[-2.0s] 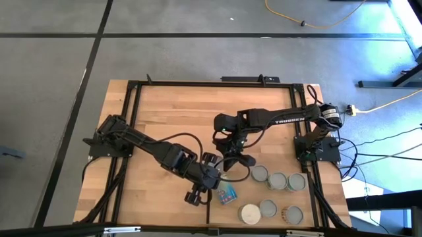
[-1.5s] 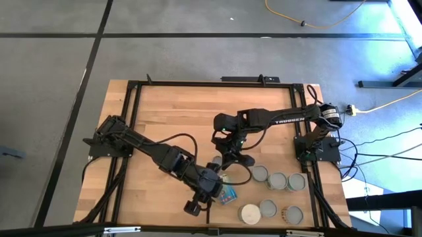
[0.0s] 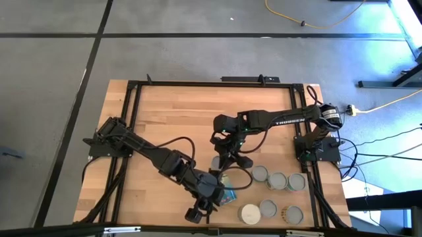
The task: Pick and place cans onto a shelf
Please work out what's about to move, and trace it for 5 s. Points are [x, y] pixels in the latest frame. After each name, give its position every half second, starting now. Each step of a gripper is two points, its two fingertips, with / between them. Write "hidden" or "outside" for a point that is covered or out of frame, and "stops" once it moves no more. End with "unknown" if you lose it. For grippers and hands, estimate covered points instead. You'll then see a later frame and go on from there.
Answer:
robot's left gripper: [219, 207]/[217, 211] [219, 209]/[217, 213] [226, 213]/[224, 217] [227, 208]/[226, 212] [228, 211]/[228, 215] [229, 208]/[228, 212] [227, 207]/[226, 211] [225, 204]/[225, 208] [225, 203]/[225, 207] [224, 202]/[223, 206] [220, 198]/[220, 202]

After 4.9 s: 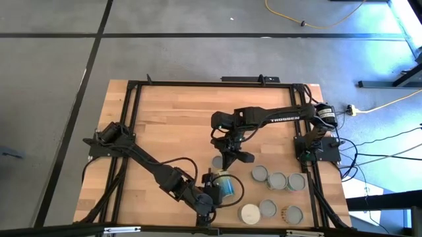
blue can with white top: [224, 185] [223, 185] [224, 182] [224, 181] [223, 179] [223, 175] [223, 171] stops
robot's left gripper: [222, 199]/[222, 203] [219, 197]/[218, 201] [219, 195]/[219, 199] [219, 193]/[219, 196] [220, 190]/[220, 194] [220, 179]/[220, 183] [217, 179]/[217, 183] [210, 177]/[210, 181] [209, 167]/[209, 171] [209, 166]/[209, 170] [203, 165]/[203, 169]
robot's right gripper: [224, 172]/[224, 172] [225, 174]/[225, 174] [226, 170]/[226, 170] [227, 171]/[227, 171] [228, 171]/[228, 171] [230, 174]/[230, 174] [231, 176]/[231, 176] [232, 176]/[232, 176] [234, 179]/[233, 178] [232, 178]/[231, 177] [229, 158]/[229, 157]

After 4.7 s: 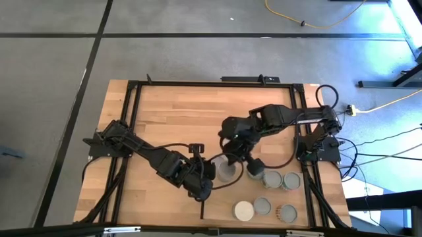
blue can with white top: [226, 173] [226, 172] [226, 172] [222, 177] [220, 181] [220, 186] [219, 188] [219, 192] [218, 196] stops
robot's left gripper: [208, 166]/[208, 170] [199, 170]/[198, 174] [198, 173]/[197, 177] [198, 173]/[197, 177] [198, 172]/[198, 176] [198, 172]/[198, 176] [198, 172]/[198, 176] [198, 172]/[197, 176] [198, 172]/[197, 176] [196, 175]/[195, 179] [196, 176]/[195, 180]
robot's right gripper: [229, 168]/[229, 167] [230, 155]/[230, 155] [234, 161]/[234, 161] [231, 176]/[231, 176] [224, 170]/[224, 170] [227, 179]/[227, 179] [222, 175]/[222, 175] [225, 182]/[225, 182] [229, 193]/[229, 193] [221, 184]/[221, 184] [217, 183]/[217, 183]

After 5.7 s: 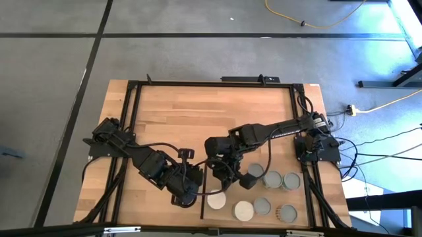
robot's left gripper: [196, 175]/[195, 179] [196, 175]/[195, 179] [193, 160]/[193, 164] [194, 112]/[195, 116] [200, 80]/[200, 83] [202, 73]/[202, 76] [201, 75]/[201, 77] [207, 84]/[207, 87] [211, 91]/[210, 93] [220, 108]/[220, 111] [221, 133]/[221, 135]
robot's right gripper: [224, 192]/[224, 192] [226, 195]/[226, 195] [228, 171]/[228, 171] [252, 134]/[252, 134] [269, 110]/[269, 110] [271, 109]/[271, 109] [258, 122]/[258, 122] [254, 117]/[255, 116] stops

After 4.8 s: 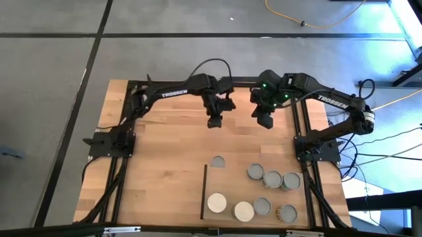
robot's left gripper: [221, 125]/[221, 127] [221, 144]/[220, 146] [219, 150]/[219, 152] [222, 151]/[221, 154] [219, 146]/[218, 149] [216, 145]/[215, 147] [213, 146]/[213, 149] [214, 150]/[214, 152] [217, 152]/[217, 155] [218, 153]/[218, 156] [217, 156]/[217, 159]
robot's right gripper: [252, 117]/[252, 116] [253, 118]/[253, 117] [256, 115]/[256, 114] [259, 113]/[259, 113] [255, 110]/[255, 110] [253, 105]/[253, 104] stops

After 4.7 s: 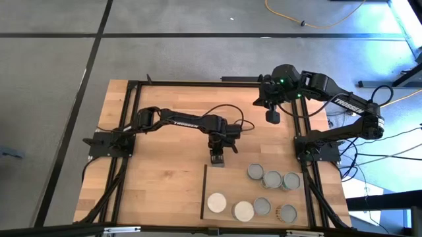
can with grey lid: [218, 163] [218, 163] [218, 163] [218, 163] [218, 163] [218, 163] [216, 163] [214, 151] [211, 135] [210, 138] [214, 159]
robot's left gripper: [217, 154]/[217, 156] [217, 157]/[217, 160] [216, 158]/[217, 160] [218, 157]/[219, 160] [219, 157]/[219, 160] [217, 159]/[217, 162] [217, 159]/[217, 159] [216, 145]/[216, 145] [212, 126]/[212, 126] [207, 132]/[207, 132] [217, 152]/[217, 152]

